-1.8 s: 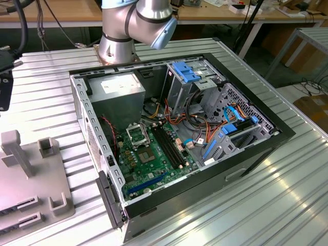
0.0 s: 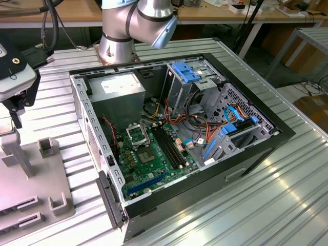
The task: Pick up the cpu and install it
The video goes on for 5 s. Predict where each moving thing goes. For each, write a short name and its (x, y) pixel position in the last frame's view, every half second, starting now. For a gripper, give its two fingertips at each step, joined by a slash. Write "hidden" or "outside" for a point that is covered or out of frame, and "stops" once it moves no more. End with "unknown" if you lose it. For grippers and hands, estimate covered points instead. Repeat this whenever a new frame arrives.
square silver CPU chip: (1, 126) (0, 125) (0, 123) (1, 122) (4, 121) (6, 121) (8, 121) (10, 120) (13, 120) (16, 120) (18, 119)
gripper: (17, 125)/outside (16, 123)/outside (15, 121)/outside (15, 121)/outside (20, 120)/outside (22, 119)/outside (23, 119)/outside (25, 119)/outside (29, 118)/outside (31, 118)/(2, 124) (32, 117)/(4, 123)

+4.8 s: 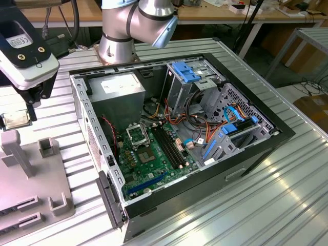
square silver CPU chip: (17, 119) (19, 119) (21, 118) (22, 118) (23, 118) (24, 118) (25, 117) (27, 117) (28, 117) (30, 116) (31, 116)
gripper: (32, 118)/(3, 123) (34, 117)/(5, 123) (35, 117)/(7, 123) (36, 117)/(8, 122) (37, 116)/(9, 122) (39, 116)/(11, 122) (40, 116)/(12, 121) (41, 116)/(14, 121) (43, 115)/(15, 121) stops

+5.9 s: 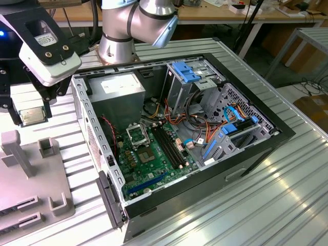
square silver CPU chip: (33, 116) (36, 115) (39, 115) (42, 114) (45, 114) (47, 113) (49, 113) (51, 113) (53, 112) (55, 112) (57, 111)
gripper: (47, 114)/(20, 120) (51, 114)/(24, 119) (54, 113)/(27, 118) (56, 113)/(30, 118) (58, 112)/(32, 117) (60, 112)/(35, 117) (62, 111)/(37, 117) (63, 111)/(38, 116) (65, 111)/(40, 116) (67, 110)/(42, 115) (69, 110)/(45, 115)

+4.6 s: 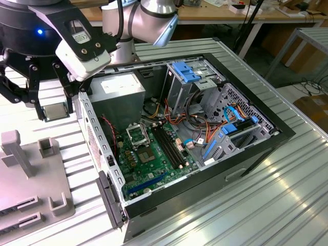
square silver CPU chip: (56, 112) (58, 111) (60, 111) (62, 110) (65, 110) (67, 109) (70, 109) (73, 108) (75, 108) (78, 107) (81, 106)
gripper: (67, 110)/(43, 115) (70, 110)/(45, 115) (72, 109)/(48, 114) (74, 109)/(50, 114) (77, 108)/(53, 113) (79, 108)/(55, 113) (81, 107)/(58, 112) (84, 107)/(61, 112) (86, 106)/(64, 111) (89, 106)/(66, 110) (92, 105)/(69, 110)

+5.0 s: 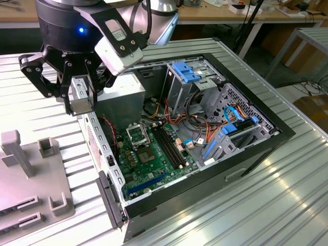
square silver CPU chip: (81, 106) (84, 106) (85, 106) (88, 105) (91, 104) (94, 104) (97, 103) (99, 103) (101, 102) (103, 102) (105, 102)
gripper: (92, 105)/(69, 110) (94, 105)/(72, 109) (96, 104)/(74, 109) (98, 104)/(77, 108) (101, 103)/(80, 108) (104, 103)/(83, 107) (107, 102)/(86, 107) (109, 102)/(88, 106) (111, 101)/(90, 106) (113, 101)/(92, 105) (114, 101)/(94, 105)

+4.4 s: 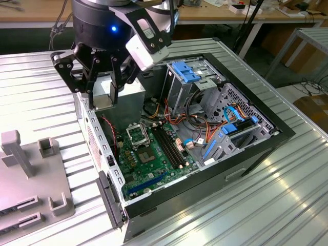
square silver CPU chip: (102, 102) (105, 102) (107, 101) (109, 101) (111, 100) (112, 100) (114, 100) (116, 99) (118, 99) (121, 99) (123, 98)
gripper: (112, 101)/(92, 105) (114, 101)/(94, 105) (116, 100)/(96, 104) (118, 100)/(98, 104) (119, 100)/(100, 104) (121, 99)/(101, 103) (123, 99)/(104, 103) (125, 99)/(106, 102) (127, 98)/(107, 102) (129, 98)/(110, 102) (131, 97)/(112, 101)

